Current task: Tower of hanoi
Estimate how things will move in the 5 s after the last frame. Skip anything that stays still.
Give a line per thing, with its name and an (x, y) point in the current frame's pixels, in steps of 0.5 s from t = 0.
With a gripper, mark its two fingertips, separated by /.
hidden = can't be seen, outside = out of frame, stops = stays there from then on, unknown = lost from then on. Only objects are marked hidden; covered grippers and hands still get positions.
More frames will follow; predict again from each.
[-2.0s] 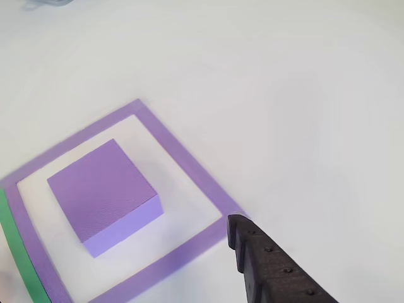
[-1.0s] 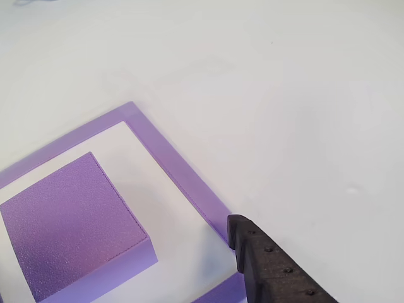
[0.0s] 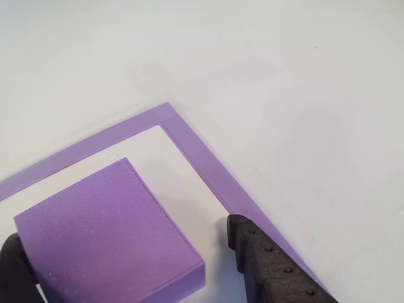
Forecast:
large purple block: (111, 244) (129, 240) (147, 236) (157, 232) (157, 232) (157, 232) (157, 232) (157, 232) (157, 232) (157, 232) (160, 275)
small blue cube: hidden hidden hidden hidden hidden hidden (335, 266) (400, 299) hidden hidden hidden
green cube: hidden hidden hidden hidden hidden hidden (326, 266) (386, 297) hidden hidden hidden
black robot gripper: (15, 234)/(235, 216) (36, 229)/(235, 216) (56, 224)/(235, 216) (68, 221)/(235, 216) (68, 221)/(235, 216) (68, 221)/(235, 216) (68, 221)/(235, 216) (68, 221)/(235, 216) (68, 221)/(235, 216) (68, 221)/(235, 216) (39, 227)/(235, 216)

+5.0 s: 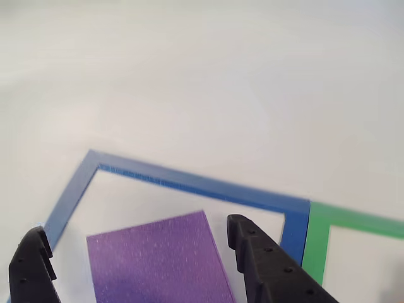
large purple block: (160, 275) (172, 270) (73, 153) (24, 192) (3, 265) (3, 271) (3, 271) (4, 266) (12, 272) (52, 263) (108, 207)
small blue cube: hidden hidden (218, 141) (171, 160) (148, 230) (155, 233) (171, 235) (186, 236) (197, 237) stops
green cube: hidden hidden (214, 147) (172, 170) (153, 245) (158, 251) (173, 255) (187, 259) (198, 278) (216, 271) (268, 225)
black robot gripper: (39, 227)/(235, 216) (72, 221)/(235, 216) (91, 218)/(235, 216) (65, 222)/(235, 216) (62, 223)/(235, 216) (74, 220)/(235, 216) (106, 218)/(235, 216) (146, 216)/(235, 216) (157, 216)/(236, 216) stops

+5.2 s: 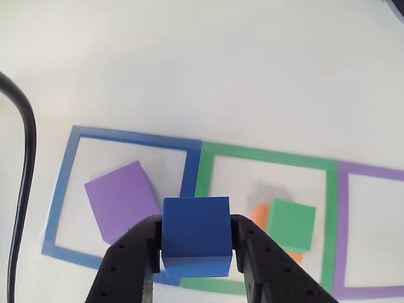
large purple block: (124, 203) (144, 265) (187, 265) (185, 252) (184, 263) (159, 284) (103, 223) (54, 173) (19, 203) (3, 230) (2, 239)
small blue cube: (197, 237) (197, 237) (197, 237) (196, 238) (191, 256) (162, 287) (100, 226) (47, 173) hidden hidden hidden
green cube: (290, 226) (382, 294) hidden hidden hidden hidden (213, 170) (191, 158) (162, 177) (156, 197) (164, 206)
black robot gripper: (157, 216)/(236, 216) (157, 216)/(236, 216) (157, 216)/(236, 216) (157, 216)/(236, 216) (105, 218)/(235, 216) (78, 220)/(235, 216) (97, 218)/(235, 216) (82, 220)/(235, 216) (68, 221)/(235, 216) (70, 221)/(235, 216) (84, 220)/(235, 216)

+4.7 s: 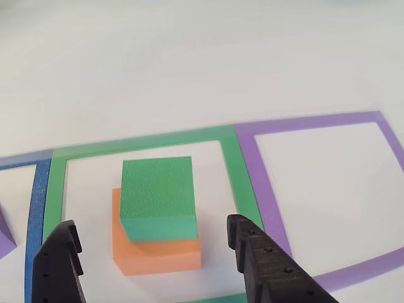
large purple block: (2, 234) (2, 243) (2, 252) (2, 251) (3, 212) (3, 173) (4, 149) hidden hidden hidden hidden
green cube: (158, 199) (167, 211) (176, 224) (184, 234) (184, 234) (184, 234) (184, 234) (184, 234) (184, 234) (183, 243) (182, 254)
black robot gripper: (70, 221)/(235, 216) (93, 219)/(235, 216) (116, 217)/(236, 216) (134, 216)/(236, 216) (134, 216)/(236, 216) (134, 216)/(236, 216) (134, 216)/(236, 216) (134, 216)/(236, 216) (134, 216)/(236, 216) (118, 217)/(236, 216) (99, 218)/(235, 216)

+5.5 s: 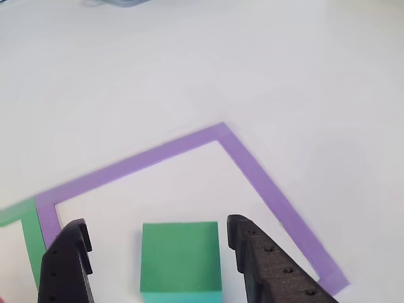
large purple block: hidden hidden (36, 224) (106, 205) (151, 214) (148, 228) (162, 242) (165, 249) (169, 254) (168, 252) (139, 244)
small blue cube: hidden hidden (26, 221) (101, 202) (148, 208) (143, 215) (158, 228) (159, 238) (173, 245) (197, 247) (197, 247)
green cube: (181, 265) (236, 221) (280, 186) hidden hidden hidden hidden hidden hidden hidden hidden
black robot gripper: (80, 220)/(235, 216) (146, 219)/(235, 216) (198, 218)/(235, 216) (198, 218)/(235, 216) (176, 218)/(235, 216) (86, 219)/(235, 216) (79, 220)/(235, 216) (85, 219)/(235, 216) (112, 218)/(235, 216) (159, 216)/(235, 216) (159, 216)/(235, 216)

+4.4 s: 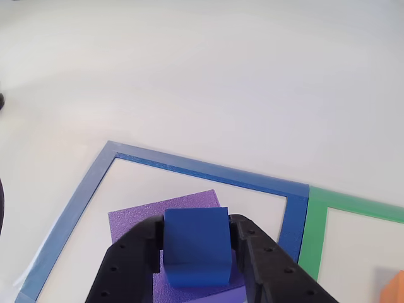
large purple block: (174, 254) (145, 245) (115, 237) (98, 232) hidden hidden hidden hidden hidden hidden hidden
small blue cube: (197, 247) (197, 247) (197, 247) (197, 247) (197, 247) (197, 247) (197, 247) (197, 248) (202, 242) (228, 214) (254, 186)
green cube: hidden hidden hidden (341, 241) (286, 261) (231, 280) (198, 288) (198, 278) (202, 263) (227, 231) (251, 198)
black robot gripper: (159, 216)/(235, 216) (159, 216)/(235, 216) (159, 216)/(235, 216) (159, 216)/(235, 216) (159, 216)/(235, 216) (159, 216)/(235, 216) (156, 216)/(235, 216) (148, 216)/(235, 216) (145, 216)/(235, 216) (164, 217)/(235, 216) (183, 218)/(235, 216)

